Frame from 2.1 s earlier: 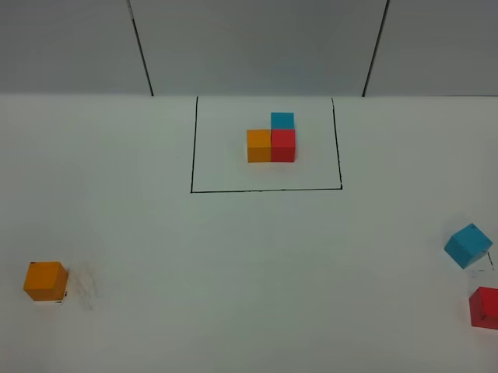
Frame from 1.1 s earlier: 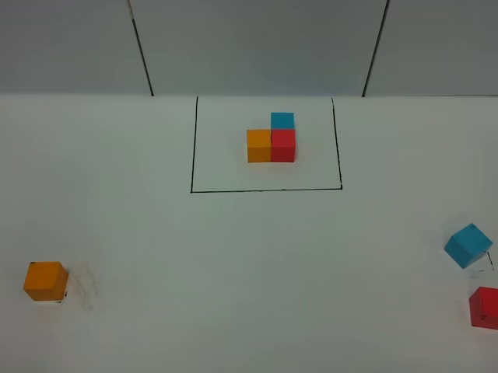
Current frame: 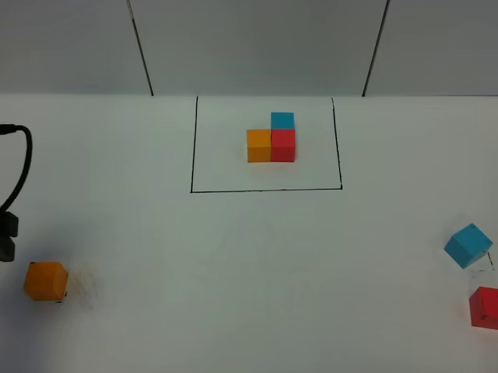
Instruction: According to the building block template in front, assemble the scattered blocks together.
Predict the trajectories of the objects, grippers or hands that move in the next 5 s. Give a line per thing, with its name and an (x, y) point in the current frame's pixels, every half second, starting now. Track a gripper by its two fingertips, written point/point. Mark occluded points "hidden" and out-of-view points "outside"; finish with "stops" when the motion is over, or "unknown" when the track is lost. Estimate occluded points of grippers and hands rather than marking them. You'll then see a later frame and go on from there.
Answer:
orange block: (46, 281) (46, 281) (46, 281) (46, 281) (46, 282) (70, 271) (141, 240) (214, 250) (225, 259) (234, 268) (237, 272)
left gripper: (8, 260)/(0, 263) (42, 265)/(0, 269) (60, 271)/(3, 276) (66, 277)/(9, 282) (66, 282)/(17, 284) (85, 275)/(51, 271) (147, 251)/(129, 234) (215, 265)/(212, 237) (227, 275)/(224, 246) (236, 285)/(233, 255) (240, 289)/(237, 259)

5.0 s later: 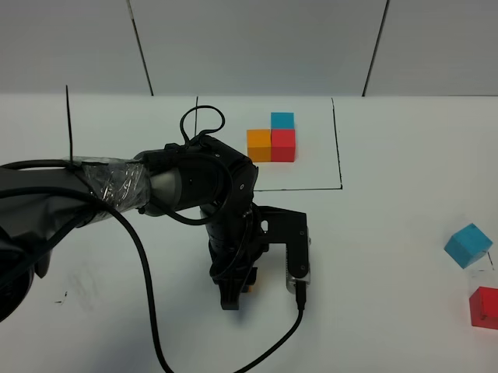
left gripper: (240, 289)/(237, 259) (241, 301)/(237, 249) (215, 231)/(219, 176) (92, 129)/(51, 89) outside outside outside outside outside outside outside

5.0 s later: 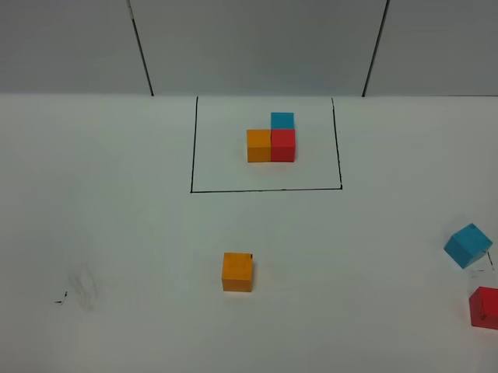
red block: (488, 308) (488, 308) (488, 308) (488, 308) (488, 308) (488, 308) (487, 308) (486, 308) (485, 308) (446, 285) (401, 264)
right gripper: outside outside outside (482, 284)/(496, 288) (472, 291)/(496, 295) (460, 302)/(496, 306) (460, 307)/(496, 311) (464, 309)/(496, 312) (469, 311)/(496, 314) (436, 292)/(458, 283) (396, 274)/(411, 254)

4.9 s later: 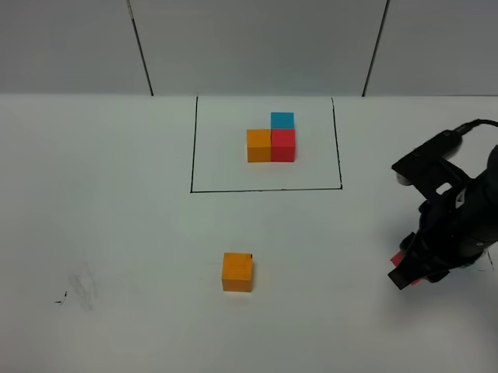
red block: (412, 264) (369, 263) (326, 261) (290, 260) (279, 258) (271, 258) (269, 270) (264, 269) (266, 270) (270, 272) (272, 273)
right gripper: (406, 274)/(423, 254) (365, 274)/(376, 252) (324, 275)/(330, 249) (290, 275)/(291, 247) (279, 273)/(280, 245) (272, 274)/(272, 245) (270, 284)/(270, 256) (265, 284)/(265, 256) (266, 287)/(267, 253) (270, 291)/(270, 251) (310, 280)/(319, 240)

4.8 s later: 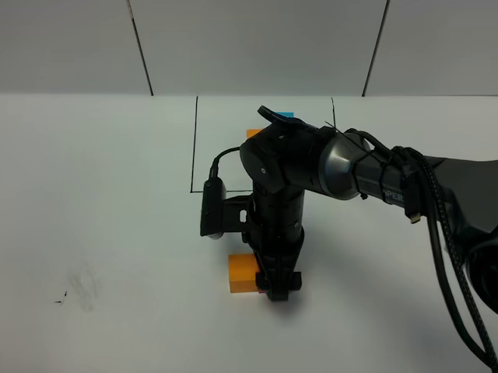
blue block: hidden hidden (468, 246) (468, 246) (468, 246) hidden hidden hidden (413, 186) (334, 199) (299, 205)
right gripper: (272, 294)/(272, 250) (368, 260)/(390, 225) (450, 236)/(489, 208) (453, 260)/(487, 231) (449, 263)/(484, 233) (450, 265)/(478, 239) (448, 261)/(470, 241) (425, 225)/(454, 214) (396, 193)/(430, 191) (316, 207)/(351, 205) (281, 213)/(316, 212)

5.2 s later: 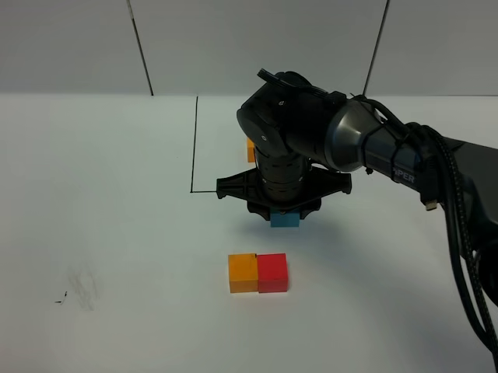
blue block: (285, 210) (275, 220) (275, 228) (274, 234) (273, 239) stops
right gripper: (268, 218)/(301, 218) (259, 229)/(291, 229) (258, 238)/(292, 236) (258, 243)/(291, 242) (257, 249)/(291, 248) (257, 252)/(291, 252) (257, 252)/(291, 252) (255, 252)/(290, 251) (251, 253)/(291, 250) (247, 240)/(297, 230) (248, 196)/(300, 175)

